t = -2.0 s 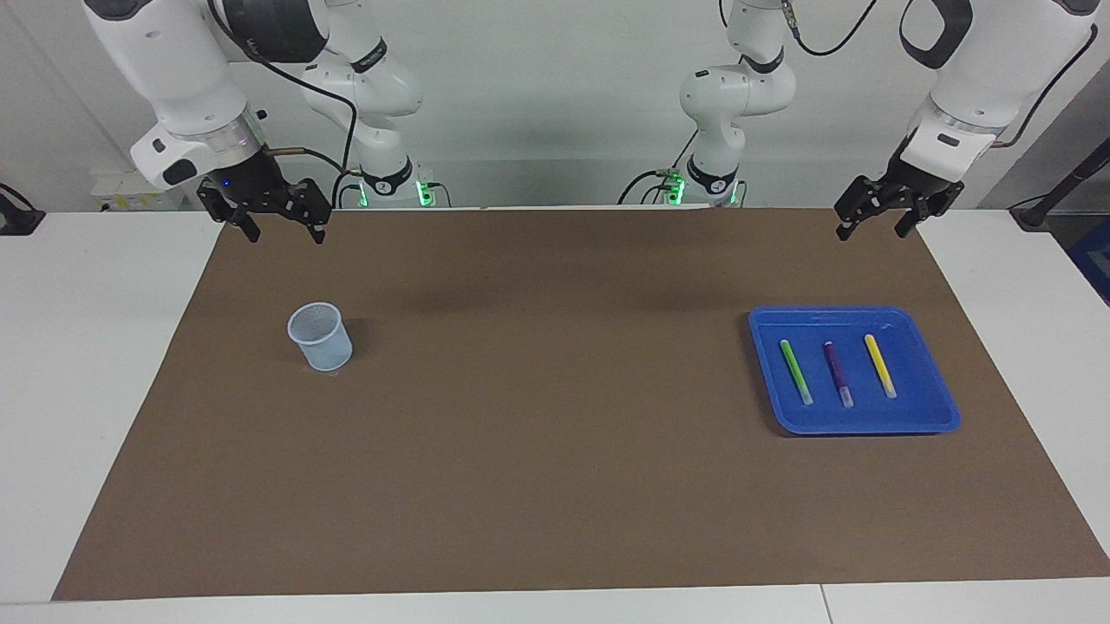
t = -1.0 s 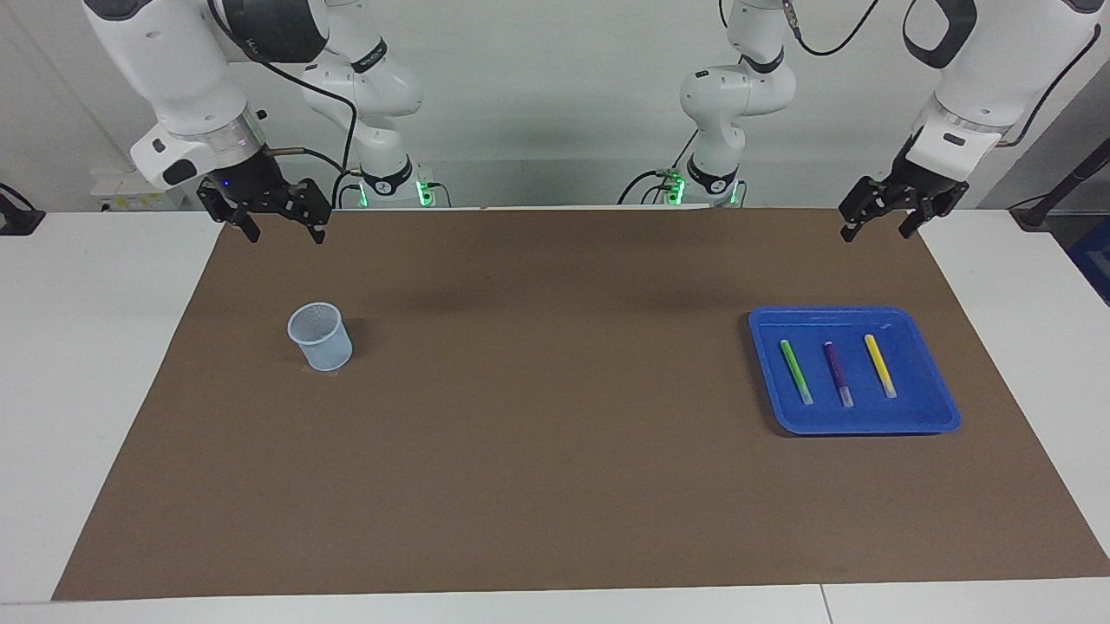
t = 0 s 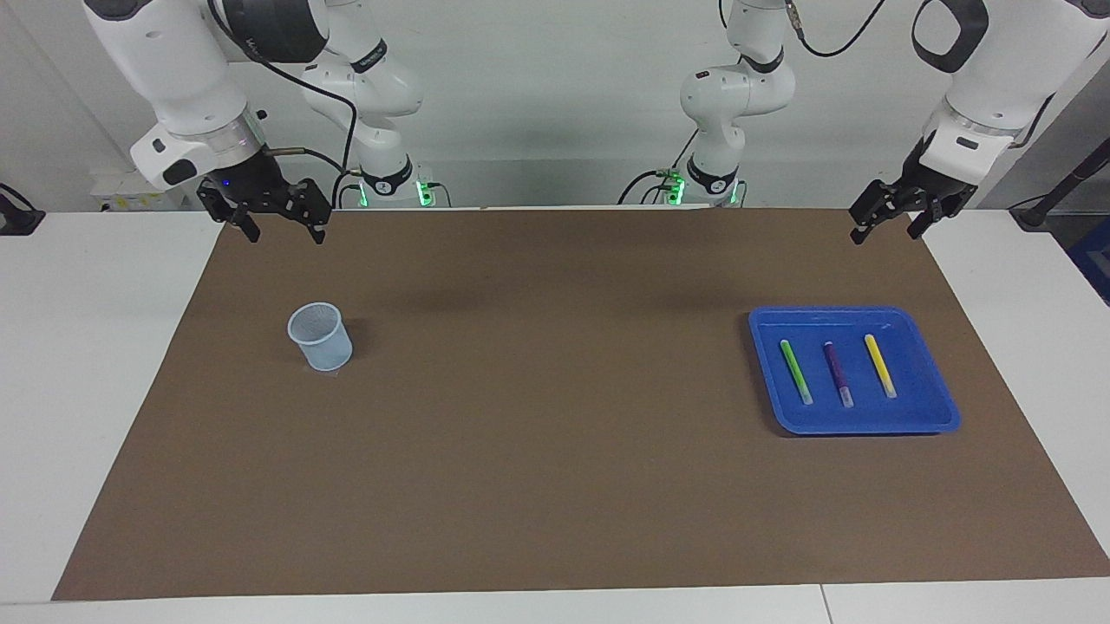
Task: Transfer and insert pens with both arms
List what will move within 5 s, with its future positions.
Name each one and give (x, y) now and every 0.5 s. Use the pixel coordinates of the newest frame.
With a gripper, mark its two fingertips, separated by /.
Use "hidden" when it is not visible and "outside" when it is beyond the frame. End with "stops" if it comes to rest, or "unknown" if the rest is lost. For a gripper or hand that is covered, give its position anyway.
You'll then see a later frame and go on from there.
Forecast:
robot's left gripper: (859, 240)/(911, 234) (856, 246)/(907, 239) (831, 256)/(880, 248) (815, 278)/(861, 271) (800, 305)/(844, 298) (790, 336)/(833, 329) (783, 359)/(826, 352) (780, 372)/(821, 365) (779, 381)/(816, 375) (793, 384)/(807, 382) (796, 384)/(804, 383)

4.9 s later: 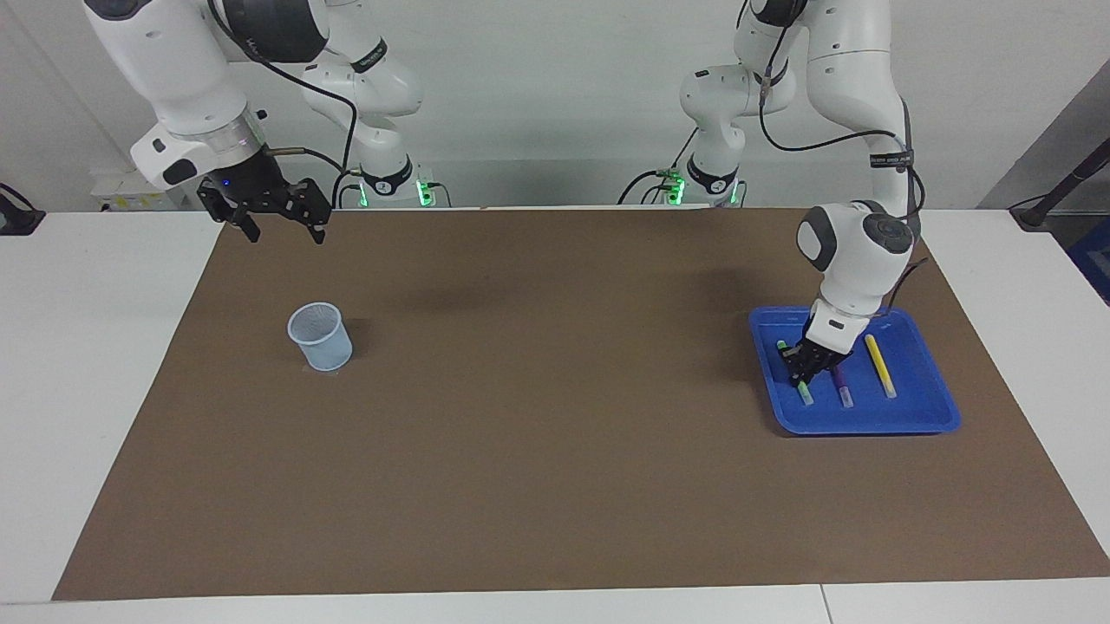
green pen: (796, 371) (798, 369) (806, 361) (796, 345) (774, 334) (724, 311) (705, 292) (669, 268) (655, 249) (639, 246) (635, 246)
robot's left gripper: (796, 384)/(804, 383) (798, 383)/(806, 381) (808, 373)/(816, 371) (800, 358)/(806, 354) (763, 343)/(767, 337) (731, 323)/(732, 316) (701, 299)/(701, 293) (676, 284)/(676, 277) (661, 264)/(660, 257) (644, 261)/(642, 254) (642, 262)/(640, 255)
robot's right gripper: (259, 237)/(319, 239) (259, 237)/(319, 239) (259, 237)/(319, 239) (259, 237)/(319, 239) (289, 227)/(350, 225) (337, 225)/(396, 215) (390, 213)/(444, 196) (471, 203)/(520, 186) (532, 215)/(578, 202) (588, 220)/(633, 206) (600, 236)/(642, 224)

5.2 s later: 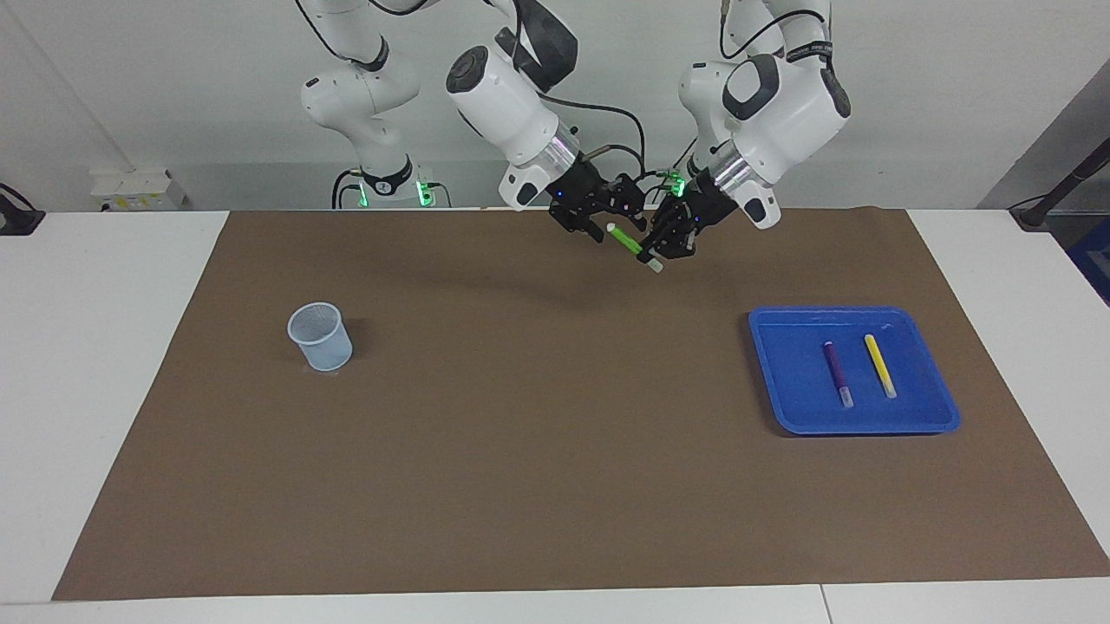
green pen: (635, 246) (634, 245) (633, 245) (599, 245) (526, 246) (453, 248) (376, 264) (346, 284) (319, 309) (317, 327) (323, 333)
robot's left gripper: (642, 262)/(640, 255) (643, 259)/(641, 253) (642, 259)/(641, 252) (643, 259)/(640, 249) (649, 258)/(644, 234) (668, 257)/(676, 242) (732, 264)/(752, 258) (792, 266)/(820, 264) (819, 299)/(847, 297) (826, 331)/(854, 329) (828, 356)/(856, 355)
robot's right gripper: (603, 239)/(642, 228) (617, 238)/(636, 233) (623, 237)/(632, 235) (619, 240)/(628, 238) (572, 249)/(581, 246) (458, 248)/(467, 243) (357, 272)/(364, 266) (325, 294)/(331, 287) (311, 306)/(317, 298) (303, 319)/(317, 302) (319, 322)/(350, 284)

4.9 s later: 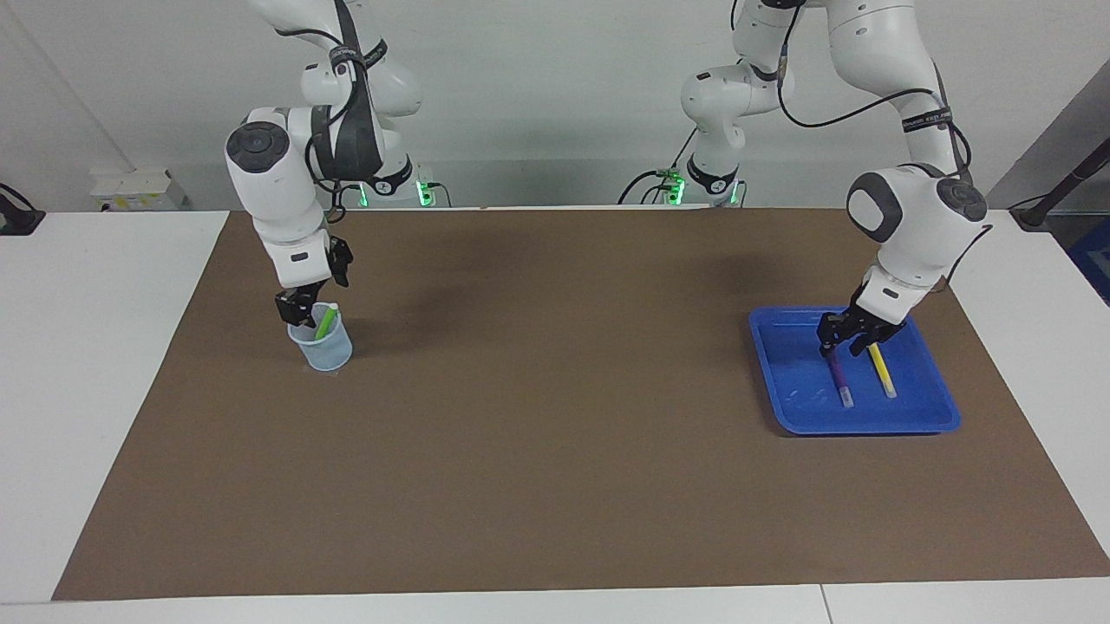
purple pen: (838, 374) (838, 374) (838, 374) (838, 374) (839, 373) (833, 362) (822, 339) (802, 322) (764, 308) (728, 281) (710, 248)
robot's left gripper: (827, 353)/(855, 352) (836, 374)/(864, 373) (833, 387)/(861, 386) (840, 393)/(855, 392) (844, 393)/(852, 392) (838, 384)/(846, 383) (832, 364)/(839, 363) (803, 337)/(808, 334) (764, 325)/(766, 320) (741, 301)/(740, 294) (725, 264)/(723, 257)
robot's right gripper: (311, 324)/(342, 287) (382, 303)/(415, 266) (470, 267)/(513, 239) (525, 246)/(571, 228) (585, 240)/(627, 230) (608, 235)/(647, 229) (626, 230)/(665, 223) (626, 231)/(664, 224) (646, 233)/(685, 225) (654, 248)/(692, 241) (676, 253)/(715, 243)

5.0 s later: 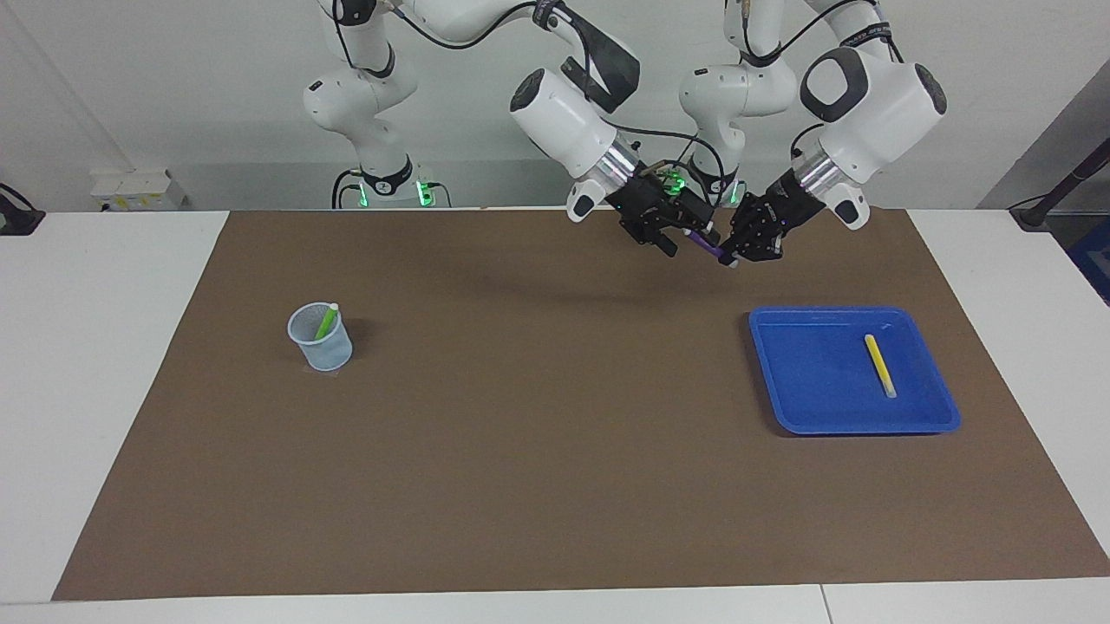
purple pen: (709, 248) (692, 242) (694, 239) (692, 237) (694, 236) (693, 235) (692, 234) (656, 238) (570, 248) (457, 256) (360, 290)
robot's left gripper: (725, 264)/(722, 257) (706, 256)/(703, 249) (708, 254)/(705, 248) (707, 252)/(704, 245) (707, 251)/(705, 245) (706, 250)/(703, 243) (705, 249)/(702, 243) (714, 256)/(702, 230) (721, 253)/(723, 237) (768, 247)/(787, 242) (811, 242)/(838, 241)
robot's right gripper: (676, 253)/(715, 243) (685, 245)/(725, 234) (690, 245)/(720, 238) (687, 232)/(710, 226) (669, 242)/(697, 235) (680, 236)/(695, 232) (684, 234)/(692, 232) (655, 250)/(664, 247) (551, 249)/(561, 245) (420, 269)/(427, 263) (357, 298)/(362, 291)

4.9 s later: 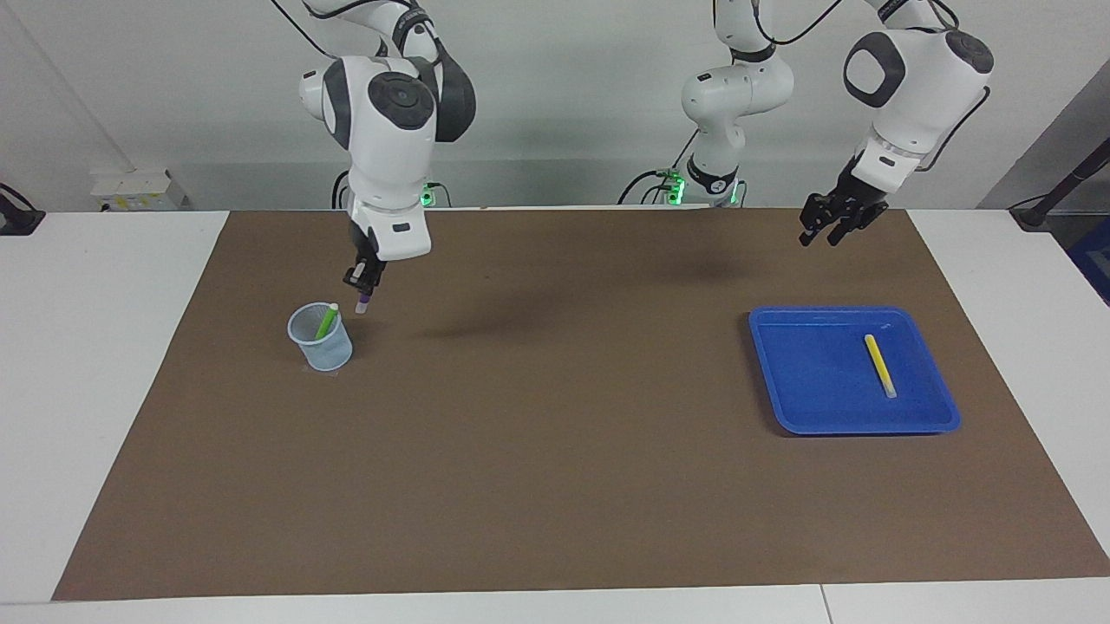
purple pen: (366, 286) (325, 316) (317, 325) (321, 327) (328, 332) stops
yellow pen: (879, 366) (879, 366) (879, 366) (879, 366) (879, 366) (879, 366) (879, 366) (883, 366) (879, 361) (875, 355) (855, 340)
robot's left gripper: (805, 243)/(831, 242) (831, 255)/(859, 254) (855, 285)/(884, 285) (866, 317)/(896, 317) (872, 346)/(901, 347) (876, 368)/(906, 369) (876, 380)/(899, 381) (886, 381)/(895, 381) (881, 376)/(889, 376) (877, 369)/(885, 368) (857, 349)/(864, 347)
robot's right gripper: (366, 291)/(371, 284) (316, 323)/(321, 316) (321, 315)/(326, 307) (318, 319)/(324, 311) (316, 324)/(338, 298) (387, 293)/(413, 267) (471, 262)/(507, 237) (530, 251)/(577, 232) (576, 234)/(621, 225) (602, 225)/(644, 220) (616, 223)/(656, 219)

